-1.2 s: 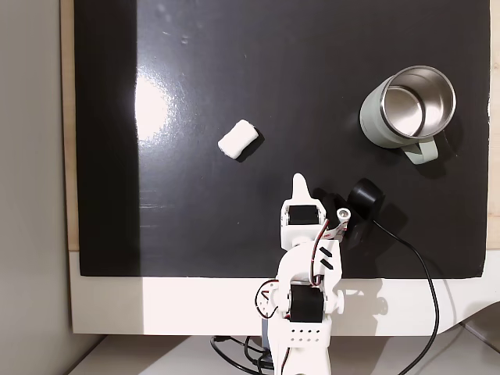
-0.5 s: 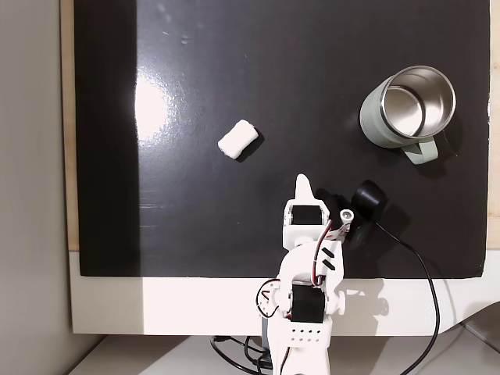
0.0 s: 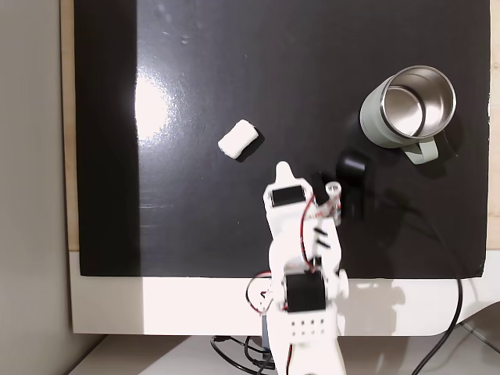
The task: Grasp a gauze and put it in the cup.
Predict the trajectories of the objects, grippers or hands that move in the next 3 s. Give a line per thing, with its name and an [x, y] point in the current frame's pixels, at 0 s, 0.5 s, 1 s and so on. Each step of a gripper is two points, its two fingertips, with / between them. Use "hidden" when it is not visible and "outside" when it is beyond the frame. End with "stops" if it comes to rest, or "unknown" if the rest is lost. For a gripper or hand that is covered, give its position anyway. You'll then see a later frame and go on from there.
gripper: [285, 163]/[285, 162] [257, 153]/[242, 125] [246, 157]/[228, 129] [244, 155]/[241, 150] [258, 138]/[256, 132] [388, 109]/[389, 101] [433, 93]/[435, 86]

